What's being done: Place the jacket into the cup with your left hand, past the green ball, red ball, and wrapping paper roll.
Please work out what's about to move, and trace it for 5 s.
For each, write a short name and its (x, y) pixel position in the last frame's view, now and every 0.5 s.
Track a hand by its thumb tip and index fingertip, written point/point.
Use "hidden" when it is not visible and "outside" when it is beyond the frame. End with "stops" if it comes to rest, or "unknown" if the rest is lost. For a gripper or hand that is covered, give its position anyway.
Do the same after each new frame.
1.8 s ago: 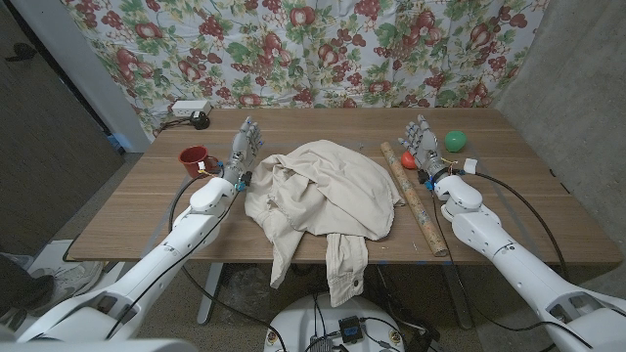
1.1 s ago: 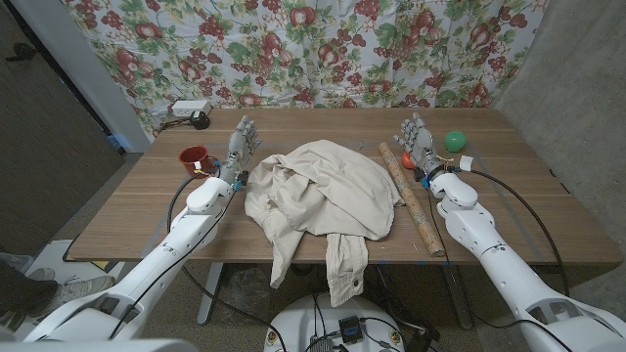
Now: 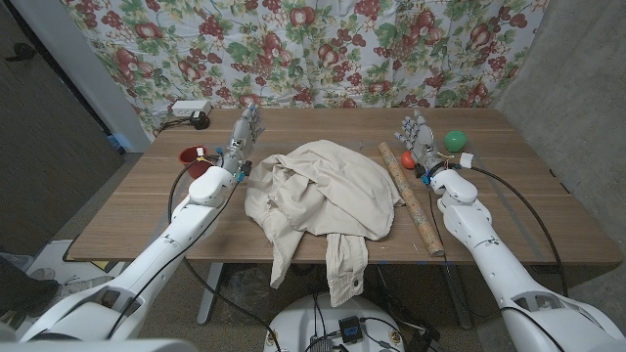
left robot hand: (250, 108)/(253, 103) (256, 103)/(259, 98) (262, 99)/(264, 94) (268, 94)/(266, 90) (273, 92)/(270, 87) (281, 90)/(278, 85) (290, 89)/(285, 83) (299, 90)/(294, 80) (309, 95)/(303, 79) (317, 101)/(314, 80) (323, 110)/(322, 84)
right robot hand: (420, 116)/(416, 110) (421, 116)/(417, 110) (422, 115)/(418, 110) (424, 114)/(420, 109) (425, 113)/(422, 108) (427, 113)/(423, 108) (429, 113)/(425, 108) (431, 112)/(427, 108) stops

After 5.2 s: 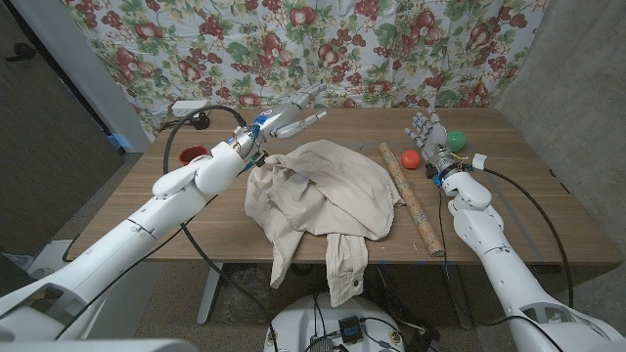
left robot hand: (326, 113)/(325, 86) (326, 118)/(325, 91) (326, 123)/(326, 95) (327, 127)/(327, 100) (327, 131)/(327, 105) (329, 137)/(330, 111) (331, 143)/(332, 117) (331, 147)/(332, 122) (332, 151)/(333, 127) (332, 154)/(333, 131) (332, 159)/(333, 134)

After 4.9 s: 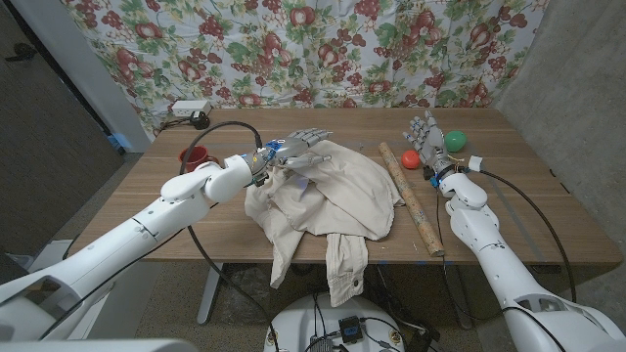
left robot hand: (332, 157)/(333, 133) (332, 166)/(334, 137) (331, 175)/(335, 143) (330, 180)/(334, 148) (329, 184)/(333, 153) (328, 188)/(333, 157) (328, 190)/(333, 160) (328, 194)/(333, 163) (329, 197)/(333, 166) (327, 199)/(334, 167) (320, 202)/(333, 169)

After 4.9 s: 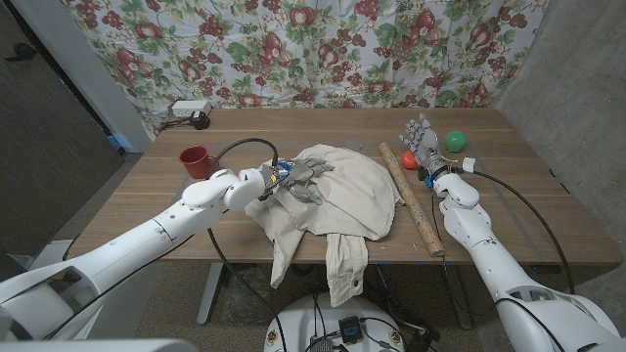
beige jacket: (323, 202) (322, 204) (322, 206) (321, 205) (320, 201) (319, 196) (318, 191) (317, 185) (315, 178) (311, 169) (305, 160)
left robot hand: (321, 203)/(335, 168) (315, 198)/(329, 171) (308, 192)/(323, 174) (305, 189)/(320, 172) (304, 185)/(318, 167) (303, 178)/(317, 158) (301, 172)/(316, 151) (300, 166)/(315, 143) (298, 159)/(312, 135) (293, 152)/(307, 127) (288, 144)/(300, 119)

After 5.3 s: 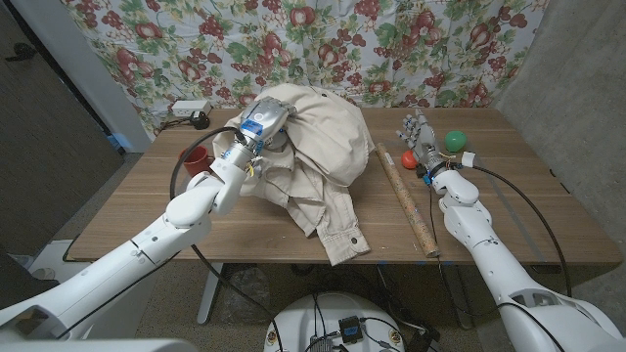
beige jacket: (300, 154) (293, 145) (283, 136) (272, 127) (260, 121) (247, 115) (232, 108) (214, 100) (201, 96) (190, 93) (177, 91)
left robot hand: (284, 140)/(295, 113) (277, 132)/(288, 105) (269, 124)/(279, 97) (259, 117)/(268, 89) (248, 111)/(257, 82) (238, 107)/(246, 76) (225, 100)/(232, 70) (209, 93)/(215, 62) (197, 89)/(202, 58) (187, 86)/(191, 54) (175, 84)/(177, 52)
right robot hand: (422, 115)/(418, 110) (420, 115)/(416, 108) (419, 114)/(415, 108) (417, 114)/(414, 107) (416, 113)/(412, 107) (415, 113)/(411, 107) (414, 113)/(410, 107) (413, 113)/(409, 107) (412, 113)/(408, 107) stops

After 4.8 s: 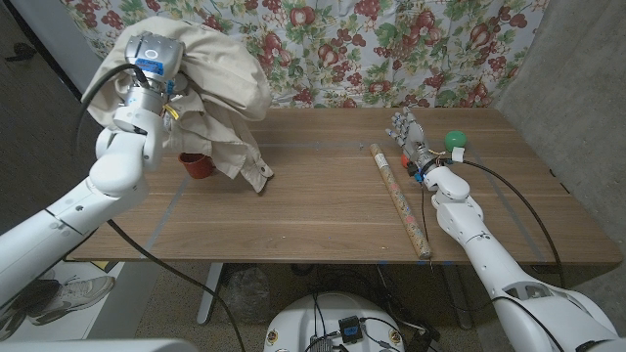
beige jacket: (183, 91) (168, 92) (166, 103) (170, 113) (173, 124) (176, 134) (183, 141) (185, 148) (193, 151) (208, 161) (208, 161)
left robot hand: (181, 84)/(184, 52) (167, 83)/(167, 53) (165, 91)/(164, 63) (168, 99)/(168, 73) (171, 107)/(171, 83) (173, 115)/(174, 93) (180, 122)/(181, 99) (183, 126)/(181, 104) (189, 125)/(184, 102) (195, 117)/(188, 95) (196, 111)/(189, 88)

